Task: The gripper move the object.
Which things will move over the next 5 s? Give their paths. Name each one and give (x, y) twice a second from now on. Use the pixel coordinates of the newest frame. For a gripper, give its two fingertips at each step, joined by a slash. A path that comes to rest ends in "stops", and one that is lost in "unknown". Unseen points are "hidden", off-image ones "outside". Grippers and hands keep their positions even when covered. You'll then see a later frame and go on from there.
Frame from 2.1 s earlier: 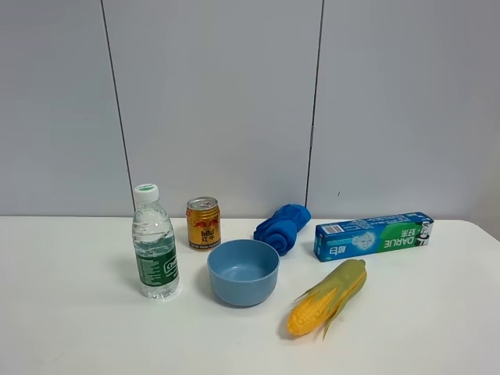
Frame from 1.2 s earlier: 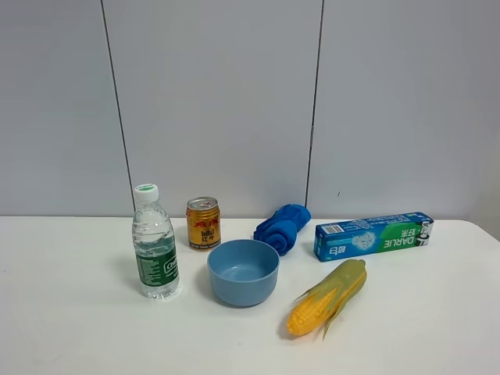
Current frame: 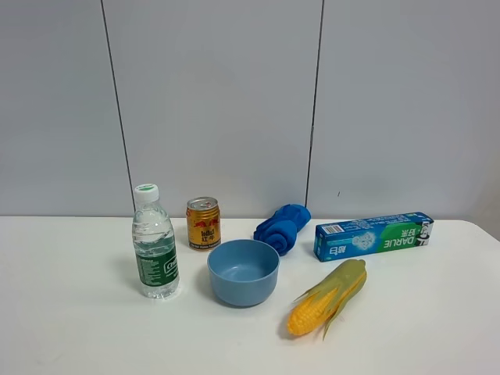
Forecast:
black gripper: outside outside (175, 34)/(243, 20) (229, 84)/(294, 83) (261, 127)/(321, 135) (270, 158)/(325, 166) (267, 176)/(319, 183) (267, 189)/(316, 196) (266, 199)/(312, 207) (265, 214)/(308, 222) (264, 225)/(306, 233)

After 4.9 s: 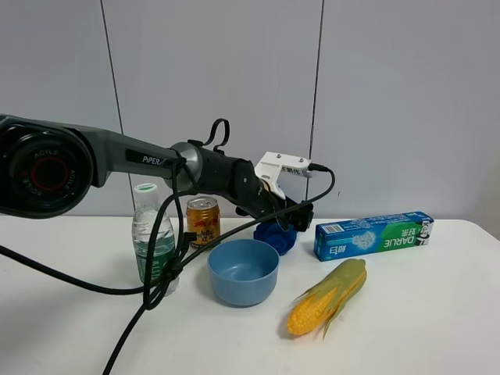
rolled blue cloth: (282, 228) (282, 228) (282, 227) (285, 208) (306, 146) (326, 83) (293, 39) (315, 71) (268, 186) (219, 267) (204, 291)
black gripper: (264, 223)/(306, 231) (266, 233)/(302, 241) (275, 232)/(292, 237) (277, 213)/(294, 219) (296, 151)/(317, 156) (315, 89)/(339, 94) (294, 40)/(309, 46) (314, 73)/(323, 86) (264, 184)/(263, 202) (212, 263)/(207, 279) (195, 287)/(189, 302)

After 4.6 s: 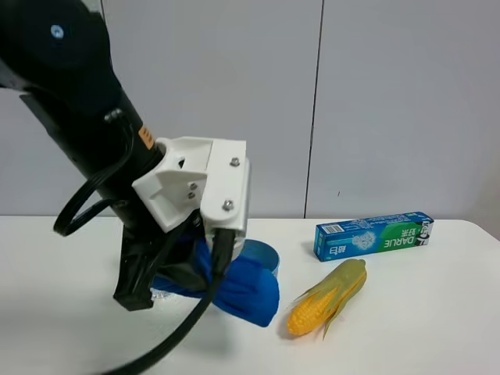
rolled blue cloth: (213, 281) (201, 295) (188, 308) (180, 321) (187, 332) (185, 330) (180, 327) stops
black gripper: (205, 277)/(199, 292) (192, 291)/(185, 306) (178, 305)/(171, 321) (169, 319)/(161, 334) (175, 327)/(166, 342) (175, 331)/(169, 347) (173, 319)/(171, 355) (214, 222)/(205, 246) (150, 117)/(139, 132) (37, 23)/(29, 38) outside

